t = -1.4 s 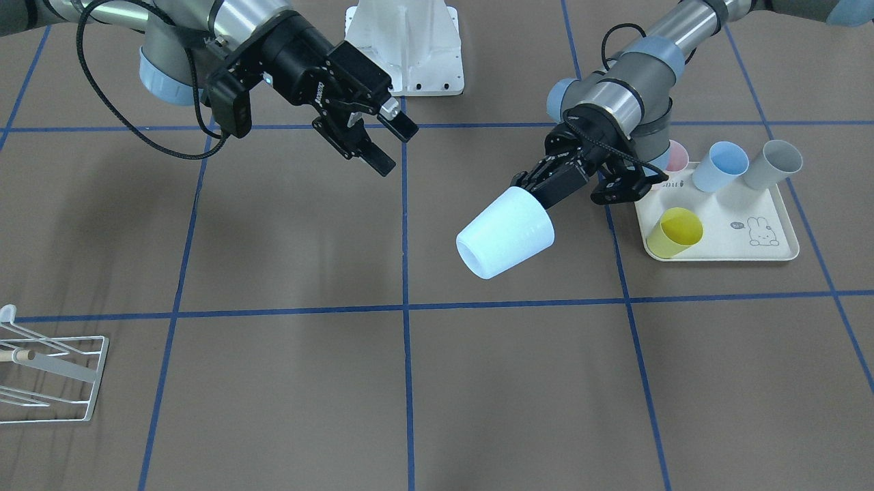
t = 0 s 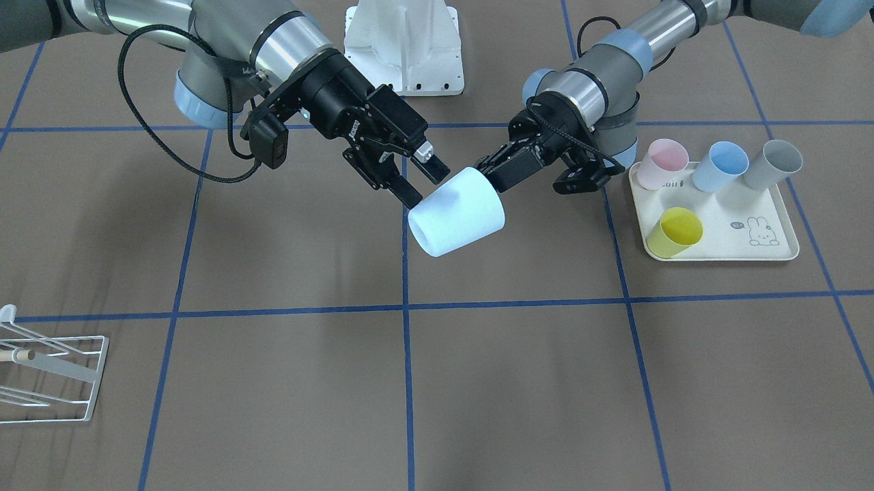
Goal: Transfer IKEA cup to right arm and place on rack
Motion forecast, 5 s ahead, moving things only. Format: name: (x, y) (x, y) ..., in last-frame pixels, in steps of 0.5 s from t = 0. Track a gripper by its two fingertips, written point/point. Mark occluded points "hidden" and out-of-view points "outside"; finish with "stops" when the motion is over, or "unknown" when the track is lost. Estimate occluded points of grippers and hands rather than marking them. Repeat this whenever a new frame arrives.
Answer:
pale blue cup: (456, 213) (453, 208) (450, 204) (447, 199) (440, 189) (432, 180) (429, 178) (427, 179) (381, 206) (257, 269) hidden
robot's left gripper: (456, 211)/(457, 211) (454, 209)/(455, 209) (451, 204)/(452, 204) (442, 195)/(443, 195) (434, 182)/(435, 182) (431, 178)/(432, 178) (431, 180)/(431, 179) (424, 180)/(438, 178) (424, 176)/(452, 169) (430, 181)/(448, 159) (439, 205)/(429, 176)
robot's right gripper: (445, 181)/(420, 205) (444, 186)/(418, 209) (441, 190)/(416, 213) (441, 191)/(415, 213) (440, 191)/(415, 214) (440, 191)/(415, 214) (440, 193)/(416, 214) (437, 203)/(418, 218) (396, 227)/(381, 243) (265, 294)/(251, 308) (90, 359)/(68, 366)

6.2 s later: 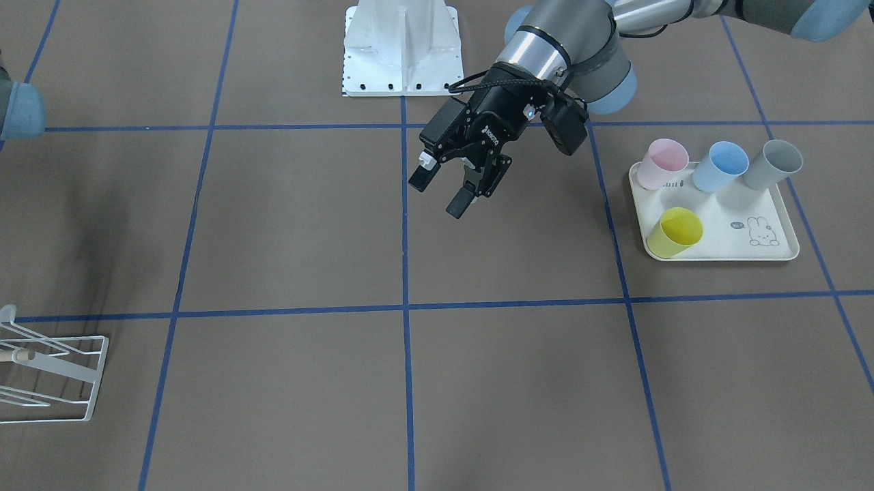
robot's left gripper: (450, 217)/(416, 192) (449, 217)/(415, 191) (447, 215)/(413, 189) (446, 214)/(412, 188) (446, 214)/(411, 188) (445, 214)/(411, 188) (445, 214)/(411, 188) (444, 213)/(410, 187) (444, 213)/(410, 187) (444, 213)/(410, 187) (445, 203)/(411, 173)

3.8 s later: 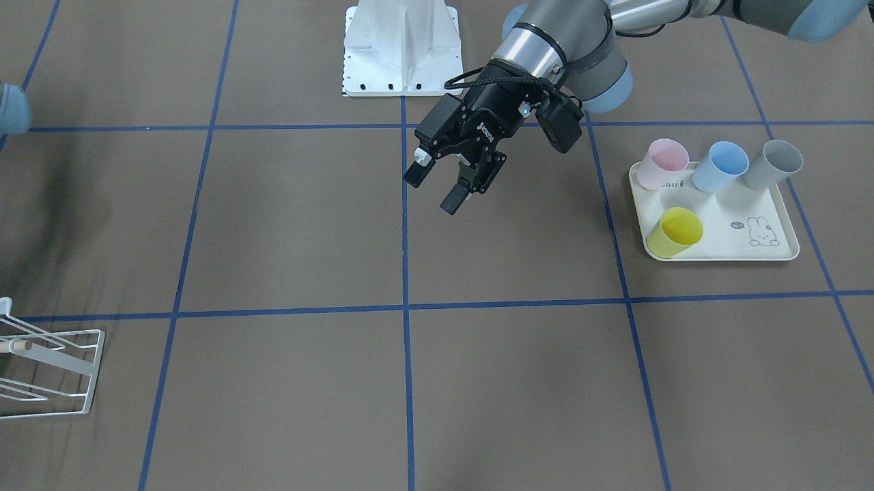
robot's left gripper: (444, 213)/(410, 187) (444, 213)/(410, 187) (444, 211)/(410, 184) (462, 202)/(427, 173) (566, 212)/(530, 185) (664, 211)/(625, 191) (697, 211)/(651, 198) (737, 228)/(687, 216) (759, 252)/(709, 240) stops
robot's right gripper: outside outside outside outside outside (151, 292)/(113, 300) (261, 246)/(227, 260) (287, 234)/(254, 249) stops

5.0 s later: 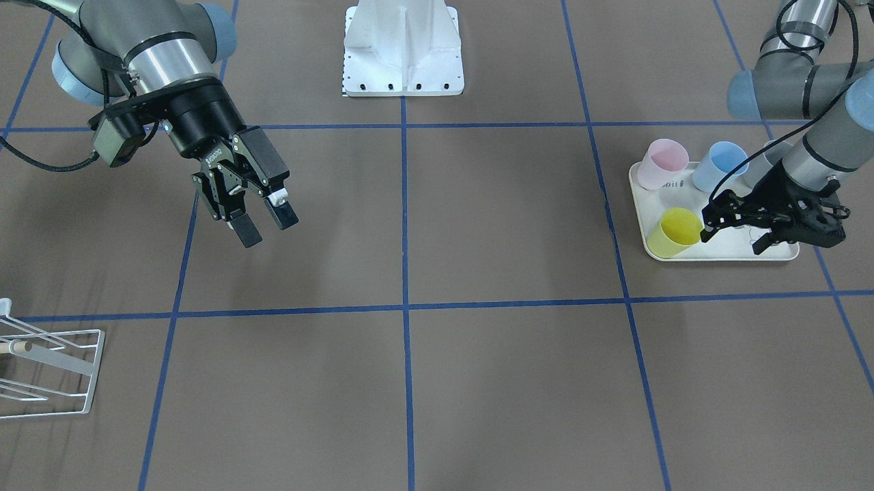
yellow cup: (675, 232) (674, 231) (674, 231) (673, 231) (681, 223) (693, 234) (699, 248) (646, 250) (591, 246) (522, 213) (487, 193)
robot's left gripper: (752, 253)/(703, 241) (731, 248)/(685, 235) (717, 245)/(677, 233) (693, 238)/(676, 233) (691, 229)/(690, 229) (736, 230)/(735, 230) (723, 251)/(722, 251) (674, 254)/(673, 254) (605, 250)/(604, 249) (523, 223)/(523, 222) (477, 196)/(478, 196)
robot's right gripper: (291, 229)/(257, 246) (291, 229)/(257, 246) (290, 229)/(257, 246) (291, 227)/(257, 244) (291, 226)/(258, 244) (292, 225)/(258, 243) (295, 214)/(262, 235) (297, 203)/(265, 226) (302, 183)/(274, 209) (312, 152)/(290, 185) (362, 130)/(343, 163)

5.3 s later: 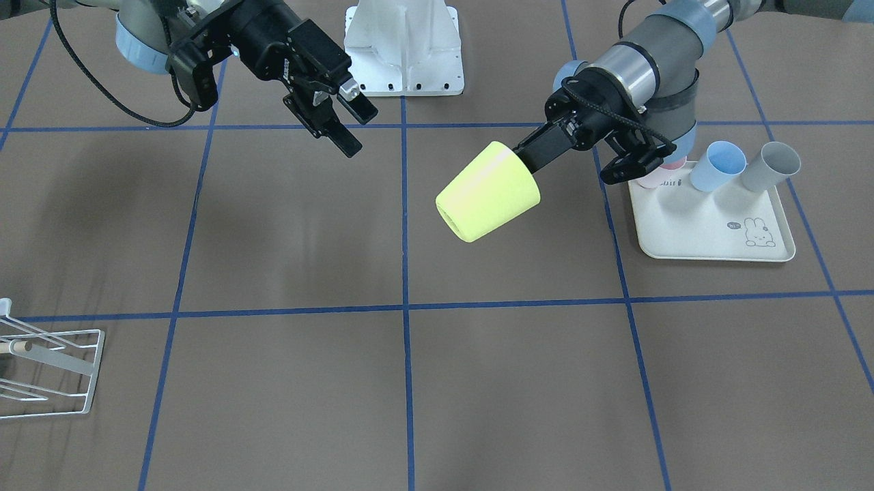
yellow cup: (489, 191) (462, 175) (442, 167) (433, 164) (427, 164) (420, 157) (413, 148) (407, 142) (401, 136) stops
robot's left gripper: (481, 197)/(482, 197) (458, 182)/(459, 182) (432, 172)/(432, 172) (427, 173)/(427, 173) (422, 169)/(423, 169) (416, 164)/(417, 163) (409, 153)/(410, 153) (403, 147)/(403, 147) (397, 141)/(397, 140) stops
robot's right gripper: (373, 123)/(358, 155) (383, 133)/(369, 162) (391, 136)/(376, 164) stops

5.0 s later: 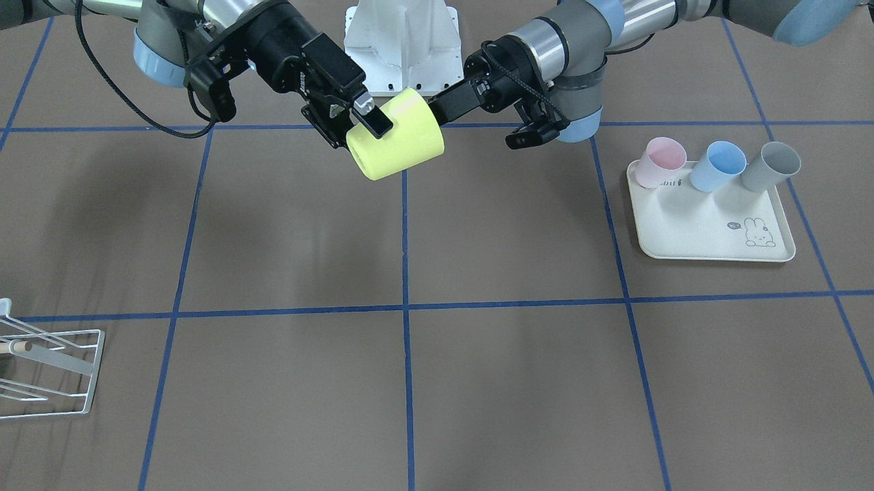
yellow cup: (396, 135) (397, 132) (397, 129) (385, 133) (359, 145) (268, 202) hidden hidden hidden hidden hidden
robot's left gripper: (392, 139)/(392, 139) (385, 136)/(386, 136) (384, 135)/(384, 135) (382, 136)/(396, 129) (386, 135)/(406, 125) (390, 143)/(403, 125) (405, 175)/(388, 143) (424, 198)/(400, 172) stops
robot's right gripper: (389, 136)/(376, 165) (389, 136)/(376, 165) (390, 140)/(379, 165) (388, 147)/(380, 166) (352, 160)/(349, 181) (234, 230)/(234, 247) (89, 287)/(72, 297) outside outside outside outside

